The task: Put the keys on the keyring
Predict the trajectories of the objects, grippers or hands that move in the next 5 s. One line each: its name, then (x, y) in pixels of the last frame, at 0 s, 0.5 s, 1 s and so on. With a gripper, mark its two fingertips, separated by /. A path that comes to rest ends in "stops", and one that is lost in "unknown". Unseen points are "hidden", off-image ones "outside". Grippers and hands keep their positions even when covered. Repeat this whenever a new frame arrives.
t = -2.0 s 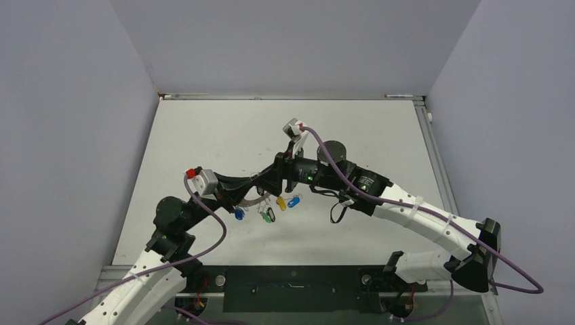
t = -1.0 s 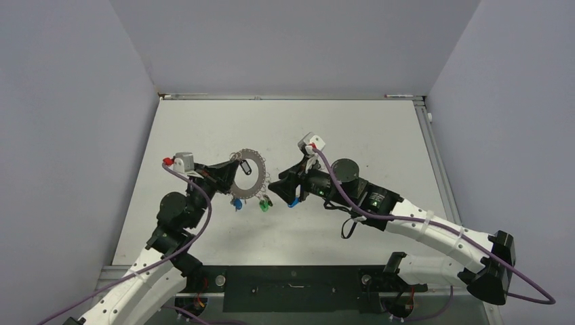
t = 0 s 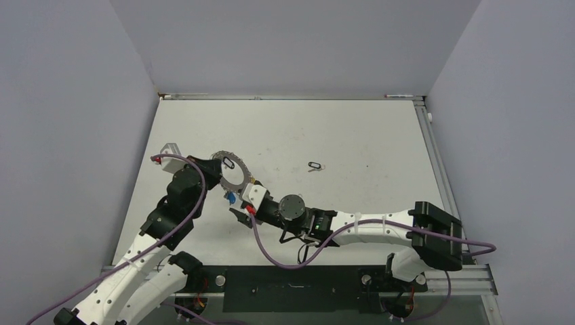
large metal keyring with tagged keys: (232, 173) (231, 172) (231, 172) (234, 177) (252, 182) (262, 191) (264, 198) (265, 201) (268, 196) (267, 197) (263, 204)
robot's left gripper: (217, 160)/(218, 159) (217, 160)/(218, 159) (218, 160)/(220, 159) (225, 162)/(232, 161) (230, 161)/(249, 178) (244, 181)/(254, 201) (252, 187)/(258, 204) (258, 192)/(261, 209) (248, 187)/(250, 198) (257, 196)/(259, 201) (257, 188)/(260, 195)
robot's right gripper: (230, 208)/(238, 191) (223, 196)/(232, 181) (223, 187)/(228, 179) (230, 191)/(234, 184) (251, 187)/(254, 181) (262, 197)/(265, 191) (257, 198)/(260, 192) (259, 206)/(261, 200) (265, 202)/(267, 197) (264, 199)/(267, 195) (259, 202)/(261, 198)

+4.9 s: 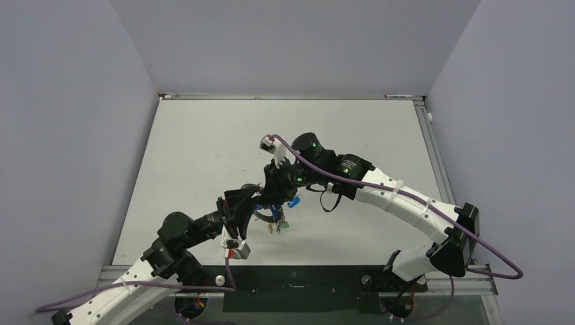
robot's left gripper: (257, 188)/(260, 196) (256, 187)/(258, 190) (255, 188)/(257, 192) (254, 187)/(256, 190) (253, 187)/(253, 188) (248, 193)/(249, 194) (248, 194)/(249, 196) (247, 193)/(248, 194) (248, 190)/(249, 192) stops
robot's right gripper: (259, 202)/(262, 198) (256, 199)/(259, 195) (257, 202)/(260, 198) (256, 204)/(259, 200) (254, 207)/(257, 203) (255, 209)/(257, 204) (255, 209)/(259, 199) (260, 214)/(263, 197) (263, 220)/(265, 204) (254, 213)/(256, 199) (251, 201)/(254, 190)

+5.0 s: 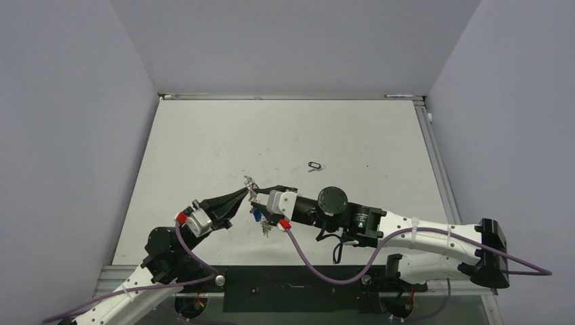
large metal keyring with tagged keys: (257, 203) (251, 199) (255, 204) (252, 235) (255, 249) (260, 250) (267, 235) (273, 222) stops
robot's left gripper: (246, 187)/(248, 189) (247, 188)/(248, 189) (247, 188)/(248, 190) (245, 187)/(246, 189) (237, 180)/(247, 188) (231, 177)/(244, 185) (227, 177)/(240, 183) stops
robot's right gripper: (251, 202)/(254, 190) (251, 196)/(254, 186) (251, 191)/(253, 185) (250, 186)/(251, 183) (264, 198)/(273, 187) (255, 254)/(265, 246) (266, 224)/(274, 218) (270, 217)/(283, 210) (268, 237)/(282, 237) (275, 239)/(287, 240) (280, 230)/(289, 231)

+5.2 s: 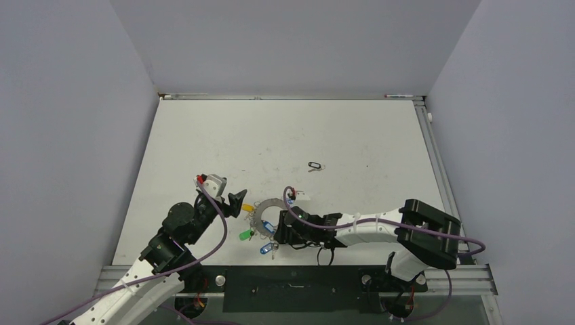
robot's left gripper: (226, 178)/(245, 189) (226, 179)/(246, 189) (227, 179)/(246, 190) (227, 177)/(246, 189) (239, 183)/(255, 203) (259, 194)/(268, 221) (265, 195)/(273, 219) (268, 199)/(272, 215) (270, 205)/(272, 211) (269, 206)/(270, 208) (268, 204)/(268, 207)
robot's right gripper: (276, 237)/(285, 236) (278, 235)/(285, 235) (284, 231)/(287, 231) (283, 230)/(285, 229) (278, 212)/(280, 212) (276, 199)/(278, 199) (273, 200)/(275, 199) (267, 206)/(269, 205) (267, 206)/(269, 205) (260, 205)/(267, 202) (261, 189)/(273, 182)

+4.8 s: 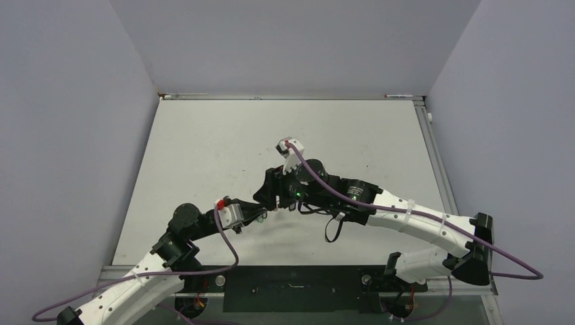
robot's right gripper: (255, 196)/(268, 189) (267, 194)/(273, 187) (259, 206)/(265, 198) (252, 209)/(257, 201) (244, 214)/(249, 205) (261, 206)/(268, 193) (262, 230)/(264, 215) (256, 215)/(258, 204) (255, 207)/(258, 196) (255, 212)/(256, 201) (254, 212)/(255, 201)

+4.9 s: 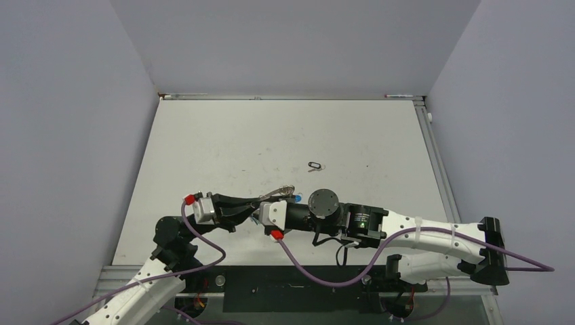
large metal keyring with tagged keys: (272, 199) (273, 197) (270, 194) (265, 202) (259, 210) stops
robot's right gripper: (254, 213)/(255, 202) (258, 202)/(258, 195) (254, 200)/(254, 195) (253, 198)/(253, 195) (255, 199)/(254, 195) (258, 198)/(258, 195) (261, 197)/(261, 194) (260, 200)/(260, 197) stops

